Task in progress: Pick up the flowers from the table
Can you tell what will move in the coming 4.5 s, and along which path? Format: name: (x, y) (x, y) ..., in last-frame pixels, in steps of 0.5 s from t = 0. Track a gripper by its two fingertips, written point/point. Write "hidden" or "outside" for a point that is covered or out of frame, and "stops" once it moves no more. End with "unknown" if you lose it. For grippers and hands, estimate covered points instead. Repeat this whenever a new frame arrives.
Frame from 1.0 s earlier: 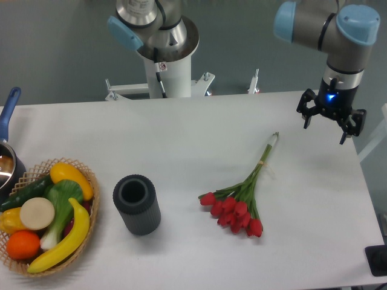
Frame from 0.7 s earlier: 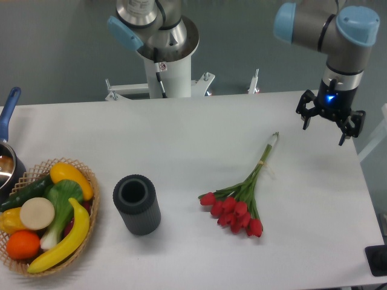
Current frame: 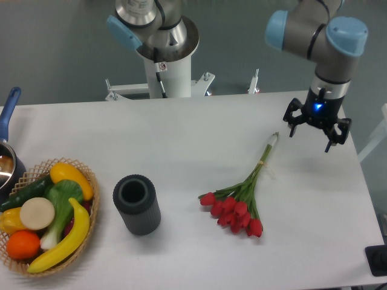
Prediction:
bunch of red tulips: (241, 190) (241, 190) (241, 190) (241, 190) (241, 190) (241, 190) (242, 189) (244, 185) (256, 175) (263, 162)
gripper: (325, 149)/(293, 135) (292, 168)/(262, 154) (273, 173)/(246, 157) (269, 178)/(243, 162) (268, 181)/(243, 165) (261, 180)/(248, 171) (258, 178)/(251, 174) (260, 173)/(254, 170) (273, 162)/(266, 159) (271, 151)/(261, 148)

